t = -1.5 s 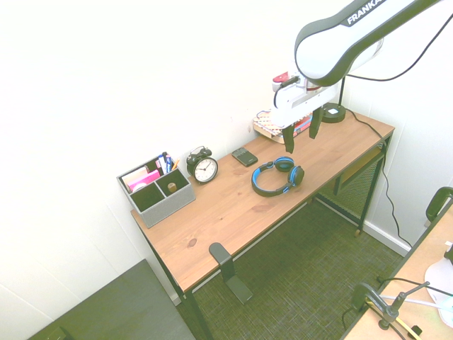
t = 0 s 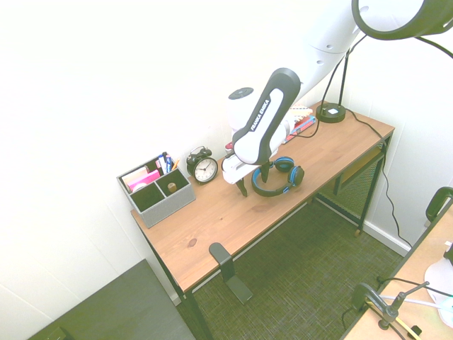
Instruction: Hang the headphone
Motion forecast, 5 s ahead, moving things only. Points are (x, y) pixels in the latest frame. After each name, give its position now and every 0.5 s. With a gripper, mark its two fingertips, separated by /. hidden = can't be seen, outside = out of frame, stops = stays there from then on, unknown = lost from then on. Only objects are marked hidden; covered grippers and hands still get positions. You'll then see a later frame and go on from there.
black and blue headphones: (277, 176) (277, 175) (276, 173) (274, 183) (268, 216) (263, 249) (263, 272) (263, 294) (258, 299) hidden (242, 302)
robot gripper: (246, 196)/(265, 182) (250, 192)/(264, 183) (255, 189)/(263, 183) (255, 198)/(259, 195) (247, 234)/(250, 231) (238, 270)/(242, 267) (238, 292)/(242, 289) (239, 313)/(243, 310) (234, 317)/(238, 313) (229, 313)/(233, 310) (222, 319)/(241, 303)

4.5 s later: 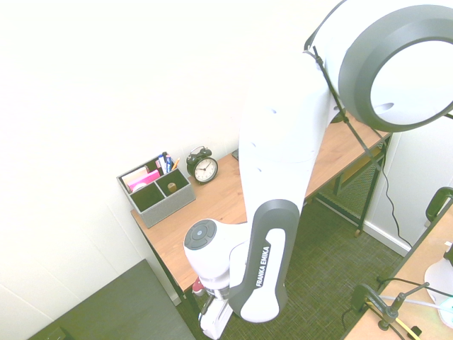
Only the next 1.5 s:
robot gripper: (229, 313)/(232, 310) (222, 319)/(241, 303) (224, 306)/(244, 287) (235, 213)/(254, 193)

